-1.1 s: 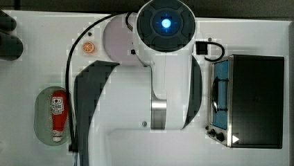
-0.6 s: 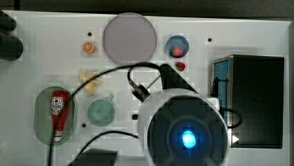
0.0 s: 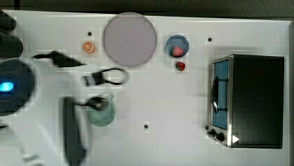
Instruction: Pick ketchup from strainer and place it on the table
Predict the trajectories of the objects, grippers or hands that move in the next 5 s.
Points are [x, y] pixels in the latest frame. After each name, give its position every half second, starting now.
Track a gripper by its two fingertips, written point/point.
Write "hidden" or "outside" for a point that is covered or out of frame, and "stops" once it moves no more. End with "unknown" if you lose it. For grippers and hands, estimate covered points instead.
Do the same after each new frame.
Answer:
red ketchup bottle: hidden hidden [59, 115] [59, 115] [59, 115] [57, 116] [52, 118] [43, 120] [77, 98] [106, 77] hidden
gripper: [98, 101]/[71, 89] [52, 115]/[24, 112] [45, 113]/[20, 113] [69, 113]/[48, 112] [69, 112]/[49, 111] [64, 108]/[50, 108] [55, 116]/[40, 113] [48, 114]/[31, 112] [71, 92]/[53, 90] [137, 71]/[119, 68] [182, 84]/[166, 78]

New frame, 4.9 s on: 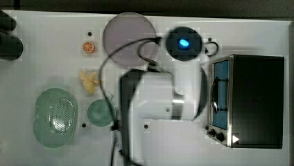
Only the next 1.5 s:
red ketchup bottle: hidden [164, 89] [156, 91] [155, 94]
gripper: [176, 81]/[160, 76] [177, 91]/[163, 86] [160, 94]/[148, 90] [162, 101]/[145, 96]

